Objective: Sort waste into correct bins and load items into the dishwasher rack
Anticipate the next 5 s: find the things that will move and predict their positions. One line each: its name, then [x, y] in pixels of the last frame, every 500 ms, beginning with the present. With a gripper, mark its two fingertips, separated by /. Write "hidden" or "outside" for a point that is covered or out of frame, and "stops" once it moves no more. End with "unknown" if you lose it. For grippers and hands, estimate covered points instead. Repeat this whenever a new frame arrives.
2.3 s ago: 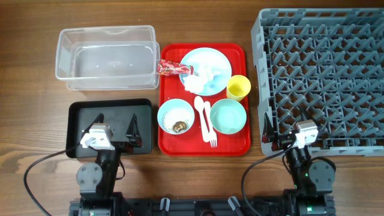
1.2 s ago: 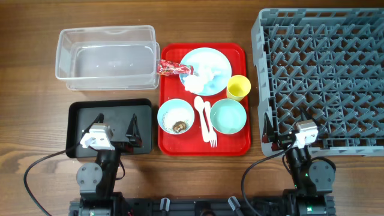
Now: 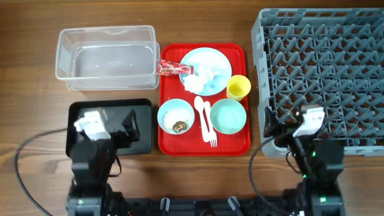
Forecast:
large crumpled white napkin: [205, 75] [205, 75] [205, 75] hidden hidden hidden [207, 55] [153, 36] [134, 59] [133, 65] [133, 65]
robot's left gripper: [104, 115]/[133, 111] [106, 101]/[135, 92] [120, 72]/[150, 66] [177, 46]/[203, 54] [196, 65]/[215, 72] [200, 74]/[208, 76] [205, 57]/[205, 57] [140, 41]/[140, 41] [130, 46]/[149, 45] [177, 48]/[198, 62] [179, 58]/[198, 72]

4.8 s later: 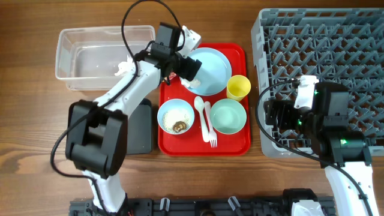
red candy wrapper: [175, 71] [176, 73] [174, 83] [173, 76] [154, 66] [118, 55] hidden [113, 61] stops
robot's left gripper: [180, 53]/[200, 67] [177, 58]/[196, 71] [183, 65]/[189, 69] [184, 65]/[184, 65] [158, 32]/[158, 32] [103, 42]/[105, 40] [137, 39]/[162, 28] [188, 70]/[212, 77] [189, 77]/[207, 82] [197, 84]/[197, 84] [132, 31]/[132, 31]

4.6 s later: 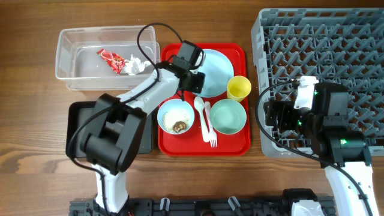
yellow cup: [239, 88] [239, 88] [239, 88] [239, 88] [237, 88] [227, 71] [223, 59] [231, 69] [233, 72] [264, 79] [332, 93]
light blue plate: [207, 73] [207, 73] [207, 73] [207, 73] [207, 73] [204, 71] [201, 68] stops
robot's left gripper: [197, 83]/[197, 83] [119, 39]/[119, 39] [107, 48]/[137, 42] [178, 74]/[207, 78] [216, 76]/[236, 82] [224, 85]/[224, 85] [210, 58]/[210, 58] [227, 74]/[227, 74] [227, 75]/[228, 74] [178, 71]/[190, 68] [130, 60]/[144, 56]
robot's right gripper: [265, 105]/[295, 106] [265, 105]/[295, 106] [265, 105]/[295, 106] [265, 106]/[295, 107] [272, 109]/[303, 115] [272, 108]/[303, 114] [235, 97]/[253, 88] [232, 87]/[234, 66] [233, 82]/[235, 69] [241, 81]/[253, 80] [348, 73]/[368, 85]

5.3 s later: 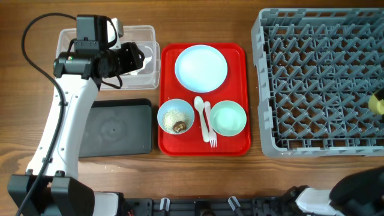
yellow cup: [378, 103] [369, 115] [367, 117] [368, 117] [368, 117] [368, 117] [368, 117] hidden [368, 117] hidden hidden
light blue plate: [201, 68] [201, 68] [201, 68] [201, 68] [201, 68] [201, 68] [210, 60] [278, 6] hidden hidden hidden
robot's left gripper: [129, 61]/[144, 57] [129, 61]/[144, 57] [124, 69]/[144, 63] [119, 77]/[142, 70] stops
robot's right gripper: [382, 95]/outside [363, 103]/[381, 126] [369, 62]/outside [231, 54]/[255, 52] [218, 73]/[232, 75] [223, 74]/[227, 75] [225, 70]/[225, 70] outside outside outside outside

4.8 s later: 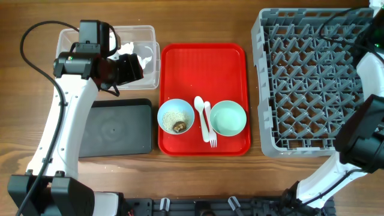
mint green bowl: [228, 118] [228, 118] [228, 118] [228, 118] [235, 104] [288, 38] hidden hidden [377, 55] [373, 48] hidden
robot's right gripper: outside [355, 28]/[383, 24] [234, 85]/[253, 78] [232, 113]/[247, 111] [243, 109]/[243, 109] [320, 20]/[320, 20] outside outside outside [374, 47]/[380, 45] [322, 35]/[349, 29]

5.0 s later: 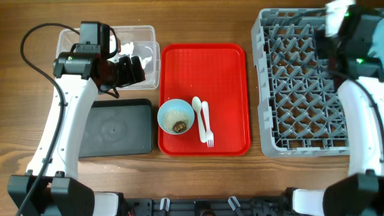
light blue bowl: [176, 116] [176, 116] [176, 116] [177, 116] [178, 116] [175, 114] [149, 106] [129, 108] [117, 108] [112, 101] [111, 99]
brown food scrap: [179, 127] [179, 127] [180, 127] [180, 126] [181, 125] [179, 123] [152, 114] [127, 117] [110, 124] [103, 130] [101, 131]
white rice: [175, 119] [175, 119] [175, 119] [176, 119] [177, 119] [175, 117] [149, 108] [123, 122] [110, 133] stops
robot's left gripper: [116, 82]/[143, 74] [142, 87]/[168, 81] [189, 115]/[214, 117] [193, 116]/[204, 117] [195, 118]/[199, 118] [195, 117]/[195, 117] [170, 103]/[170, 103] [132, 105]/[132, 105] [112, 96]/[112, 96] [110, 92]/[110, 92] [107, 90]/[107, 90]
robot's right gripper: [322, 35]/[349, 29] [248, 76]/[269, 72] [259, 79]/[282, 77] [261, 81]/[283, 80] [262, 84]/[282, 82] stops

